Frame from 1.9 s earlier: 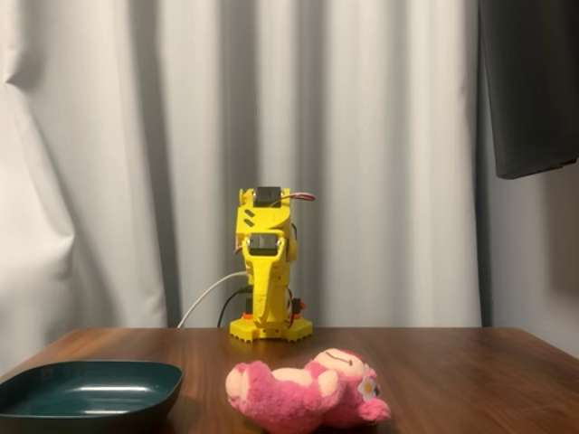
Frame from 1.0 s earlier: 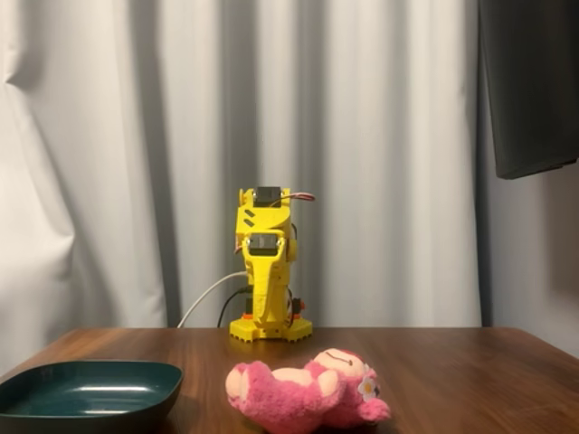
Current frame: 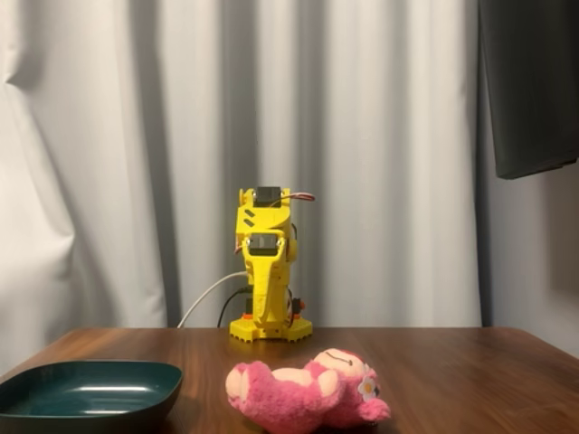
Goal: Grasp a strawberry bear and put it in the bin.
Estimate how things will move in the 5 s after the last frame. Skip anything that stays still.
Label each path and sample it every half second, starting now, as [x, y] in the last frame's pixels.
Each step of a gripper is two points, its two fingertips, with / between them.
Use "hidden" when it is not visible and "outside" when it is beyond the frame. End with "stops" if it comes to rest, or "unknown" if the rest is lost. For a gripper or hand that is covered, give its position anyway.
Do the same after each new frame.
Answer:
yellow robot gripper: [258, 325]/[259, 326] [258, 325]/[259, 326] [258, 325]/[259, 326] [261, 324]/[262, 326] [267, 314]/[267, 316] [273, 299]/[272, 300] [284, 310]/[280, 311] [298, 339]/[289, 339] [315, 362]/[300, 361] [338, 370]/[312, 376] [321, 383]/[302, 386]

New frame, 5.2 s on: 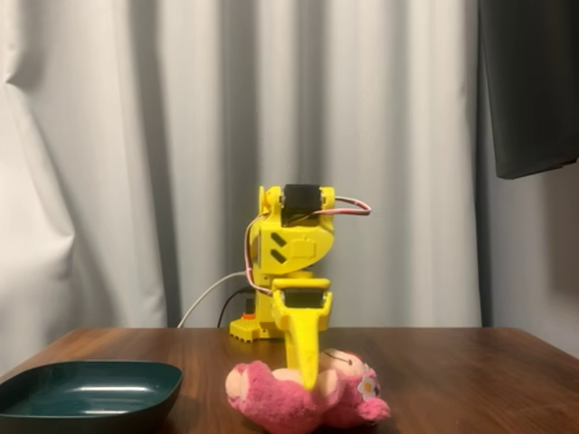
pink plush strawberry bear: [308, 393] [308, 393] [321, 393] [322, 383] [295, 320] [274, 250] [178, 226] [143, 234] [141, 244] [132, 242] [111, 240]
yellow robot gripper: [309, 389]/[295, 391] [298, 407]/[289, 396] [330, 409]/[311, 398] [323, 406]/[317, 396] [288, 342]/[286, 336] [263, 264]/[264, 264] [160, 235]/[176, 238] [123, 241]/[145, 244] [121, 252]/[143, 255] [111, 249]/[134, 253] [89, 246]/[115, 252]

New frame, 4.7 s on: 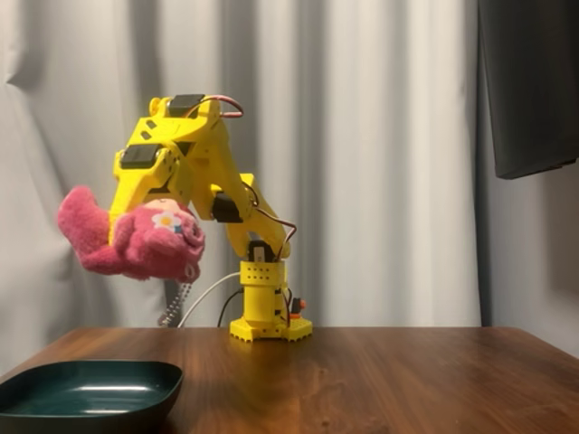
pink plush strawberry bear: [132, 238] [98, 242] [88, 247] [68, 322] [52, 382] stops
yellow robot gripper: [111, 244]/[134, 250] [74, 247]/[103, 253] [52, 227]/[104, 256] [96, 201]/[124, 218] [169, 166]/[174, 174] [257, 183]/[258, 188] [268, 250]/[269, 252] [271, 294]/[271, 297] [272, 316]/[272, 319] [272, 322]/[272, 325] [272, 322]/[272, 325]

